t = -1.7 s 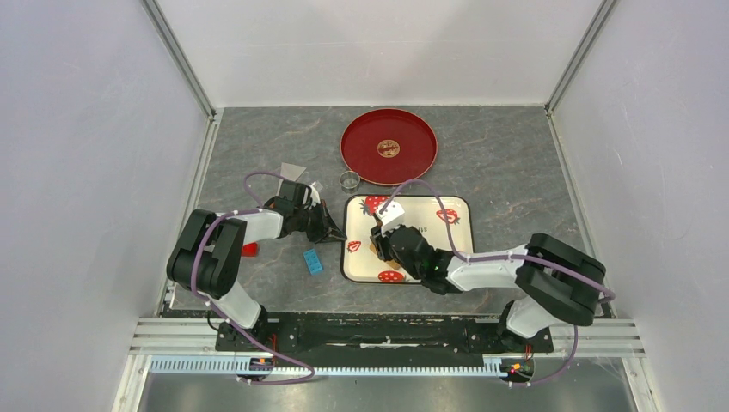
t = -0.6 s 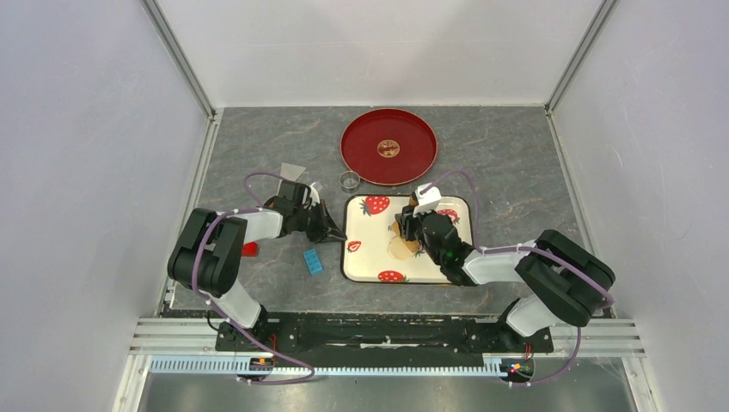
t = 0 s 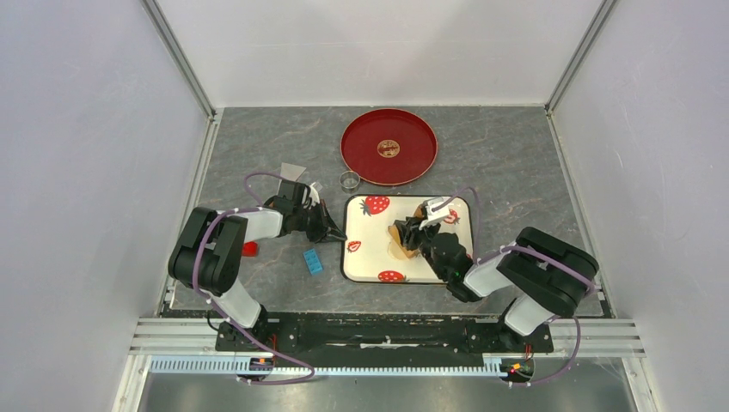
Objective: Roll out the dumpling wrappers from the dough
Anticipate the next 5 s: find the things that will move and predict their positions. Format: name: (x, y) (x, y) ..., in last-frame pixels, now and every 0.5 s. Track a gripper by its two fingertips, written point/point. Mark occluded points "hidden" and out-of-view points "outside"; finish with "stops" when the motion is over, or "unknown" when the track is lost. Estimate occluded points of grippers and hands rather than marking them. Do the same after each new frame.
strawberry-print board: (407, 239) (404, 239) (402, 238) (399, 238) (397, 238) (396, 238) (395, 238) (397, 238) (399, 238) (397, 238) (392, 239)
wooden dough roller: (410, 229) (410, 227) (411, 226) (411, 225) (411, 225) (411, 225) (413, 224) (416, 225) (418, 225) (419, 225) (431, 227)
robot's left gripper: (345, 238)/(345, 238) (345, 238)/(345, 238) (339, 239)/(339, 239) (334, 240)/(334, 240) (331, 241)/(331, 241) (325, 241)/(325, 241) (317, 241)/(317, 241) (329, 241)/(337, 235) (335, 239)/(335, 239) (334, 239)/(334, 239) (329, 239)/(329, 239)
robot's right gripper: (398, 221)/(406, 218) (402, 218)/(411, 217) (405, 217)/(413, 217) (402, 214)/(410, 214) (401, 214)/(409, 215) (401, 215)/(409, 216) (403, 215)/(410, 216) (404, 215)/(411, 216) (410, 215)/(417, 217) (411, 216)/(418, 218) (424, 217)/(431, 220)

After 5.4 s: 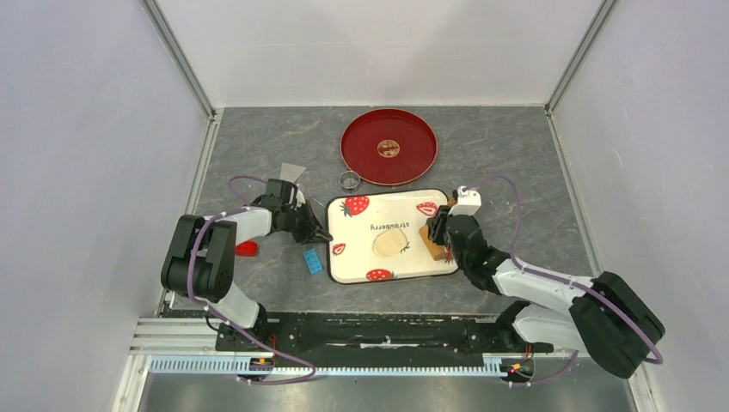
wooden dough roller: (440, 229) (494, 211) (498, 224) (492, 232) stops
metal ring cutter: (350, 181) (350, 181) (350, 181) (350, 181) (350, 181) (349, 180) (345, 177) (371, 202) (388, 225) (394, 234) (394, 236)
robot's left gripper: (330, 238)/(330, 238) (333, 236)/(333, 236) (335, 236)/(336, 235) (319, 234)/(336, 227) (333, 186)/(347, 180) (340, 184)/(341, 184) (339, 180)/(339, 180) (361, 198)/(361, 198) (386, 227)/(386, 227) stops
robot's right gripper: (430, 218)/(438, 219) (484, 200)/(492, 204) (486, 212)/(497, 219) (482, 220)/(506, 236) (484, 211)/(511, 227) (477, 209)/(504, 223) (470, 210)/(497, 222) (456, 210)/(483, 219) stops

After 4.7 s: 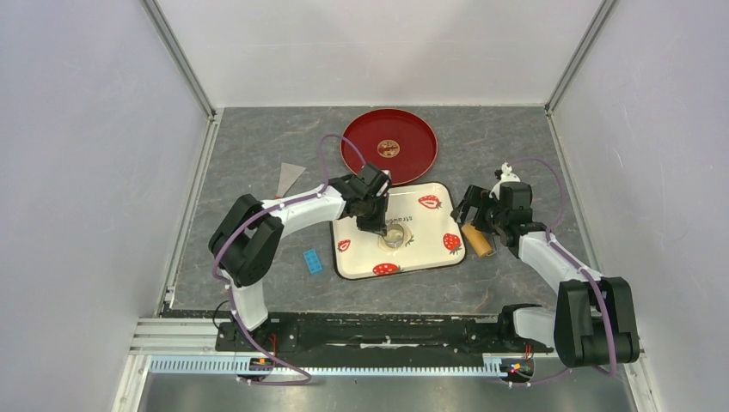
robot's right gripper: (452, 213)/(479, 221) (451, 213)/(478, 221) (441, 209)/(467, 213) (408, 220)/(426, 219) (401, 224)/(408, 223) (401, 230)/(401, 229) stops

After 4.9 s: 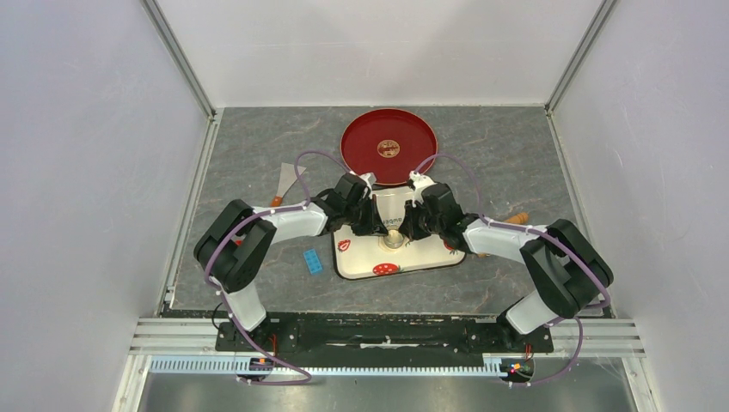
robot's right gripper: (401, 231)/(401, 231) (401, 233)/(402, 233) (401, 233)/(402, 233) (401, 233)/(401, 233) (401, 234)/(401, 234) (400, 234)/(401, 234) (400, 232)/(400, 232) (396, 240)/(400, 238) (393, 249)/(402, 245) stops

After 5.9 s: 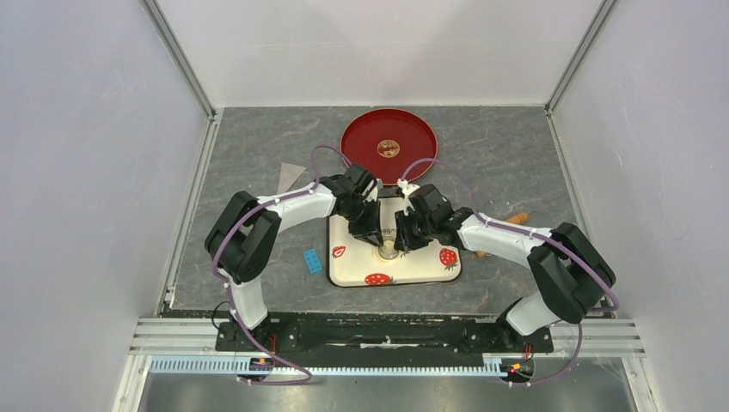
strawberry-print board: (393, 240) (393, 240) (393, 240) (394, 240) (395, 240) (396, 240) (404, 240) stops
round dough wrapper: (388, 248) (388, 248) (388, 248) (389, 248) (390, 248) (390, 248) (398, 247) (402, 246) stops
metal ring cutter: (388, 248) (388, 248) (388, 248) (389, 248) (390, 247) (390, 247) (398, 247) (402, 246) stops
strip of excess dough: (388, 248) (388, 248) (388, 248) (389, 248) (390, 248) (390, 248) (398, 248) (404, 246) (402, 242) (397, 236) (396, 228)
robot's left gripper: (379, 244)/(382, 244) (373, 223)/(384, 222) (325, 238)/(334, 232) (331, 243)/(335, 241) (333, 243)/(335, 243) (334, 244)/(335, 243) (342, 243)/(343, 242) stops
robot's right gripper: (395, 246)/(400, 245) (384, 241)/(405, 233) (404, 231)/(424, 229) (402, 239)/(412, 238) (400, 241)/(405, 240) (402, 241)/(403, 241) (411, 240)/(411, 240) (416, 236)/(417, 236) (418, 225)/(418, 225) (408, 215)/(408, 215) (380, 222)/(381, 222)

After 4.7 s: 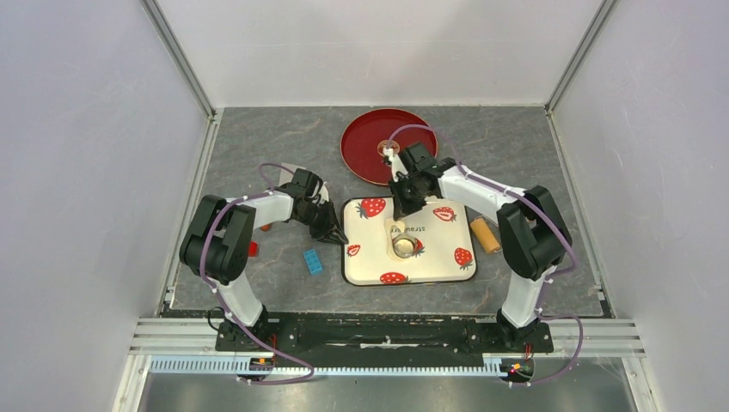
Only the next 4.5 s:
strip of excess dough: (395, 233) (397, 224) (398, 216) (408, 206) (435, 202) (439, 220) stops
robot's right gripper: (395, 217)/(396, 217) (374, 225)/(374, 225) (383, 218)/(384, 218) (426, 178)/(426, 178) (443, 193)/(443, 193) (449, 218)/(454, 218) (449, 214)/(475, 209) (442, 208)/(466, 203) (410, 233)/(425, 228) (410, 241)/(414, 240)

